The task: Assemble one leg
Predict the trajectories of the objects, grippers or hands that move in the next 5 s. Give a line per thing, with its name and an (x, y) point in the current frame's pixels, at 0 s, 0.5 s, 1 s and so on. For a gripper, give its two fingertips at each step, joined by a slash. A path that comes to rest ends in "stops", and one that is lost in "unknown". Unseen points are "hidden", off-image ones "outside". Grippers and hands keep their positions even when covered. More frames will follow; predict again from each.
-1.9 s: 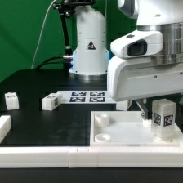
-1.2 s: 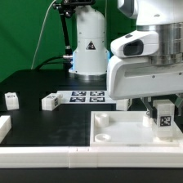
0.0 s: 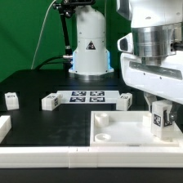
gripper: (159, 114)/(168, 118) (165, 113)/(170, 119) (157, 110)/(180, 120) (151, 112)/outside (145, 118)/(181, 117) (155, 118)/(171, 117) (154, 117)/(170, 119) (156, 116)/(168, 120) (162, 115)/(167, 121) (160, 112)/(172, 123) (154, 113)/outside

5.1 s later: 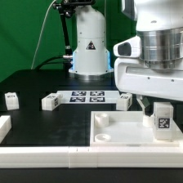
gripper: (152, 115)/outside (149, 117)/outside (152, 119)/(177, 118) (156, 118)/(172, 118) (155, 117)/(171, 120) (157, 117)/(168, 122) (162, 116)/(166, 122) (157, 113)/(173, 125) (151, 114)/(181, 122) (144, 118)/(181, 120) (150, 119)/(171, 119)

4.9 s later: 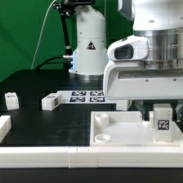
gripper: (149, 120)/(172, 119) (153, 119)/(169, 120) (154, 118)/(167, 122) (159, 117)/(166, 123) (162, 116)/(165, 123) (157, 113)/(172, 126) (150, 115)/(181, 122) (147, 118)/(181, 120) (153, 119)/(173, 119) (153, 119)/(169, 120) (156, 118)/(168, 121)

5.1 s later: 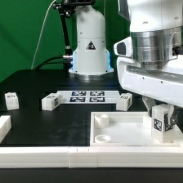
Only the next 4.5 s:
white tagged table leg: (162, 124) (164, 124) (164, 125) (163, 125) (163, 125) (163, 125) (162, 125) (161, 125) (157, 125) (153, 124)
white square tabletop: (134, 131) (134, 130) (133, 131) (133, 132) (133, 132) (133, 132) (133, 132) (132, 131) (129, 131) (126, 130)
gripper: (157, 117)/(168, 122) (161, 117)/(165, 123) (162, 116)/(165, 124) (157, 113)/(175, 125) (150, 115)/(181, 121) (146, 119)/(181, 119) (153, 120)/(174, 120) (154, 120)/(170, 120) (146, 119)/(162, 121) (137, 118)/(166, 123)

